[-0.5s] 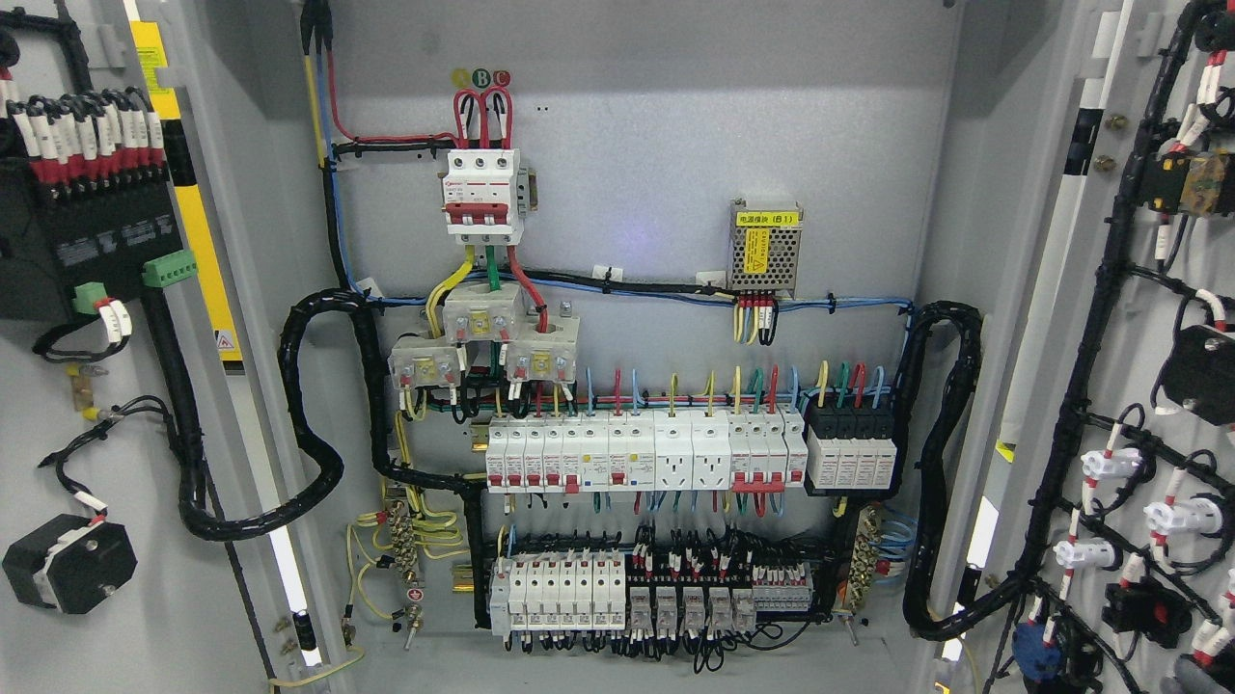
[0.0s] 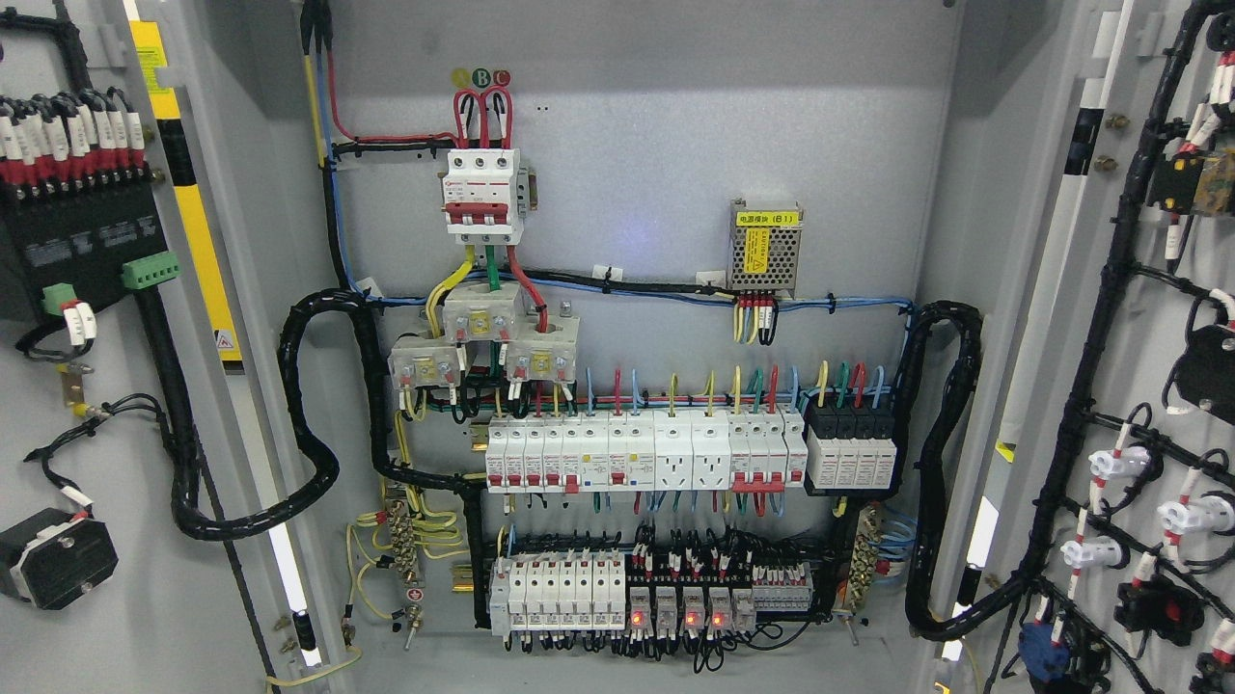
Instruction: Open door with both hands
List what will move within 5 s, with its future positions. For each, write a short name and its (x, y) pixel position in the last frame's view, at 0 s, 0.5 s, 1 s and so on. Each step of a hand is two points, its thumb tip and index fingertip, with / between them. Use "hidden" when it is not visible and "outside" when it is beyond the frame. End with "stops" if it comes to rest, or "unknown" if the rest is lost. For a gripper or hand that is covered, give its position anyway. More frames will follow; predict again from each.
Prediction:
left robot hand: outside outside outside outside (46, 692)/(42, 682) (130, 692)/(128, 677) outside outside outside outside outside

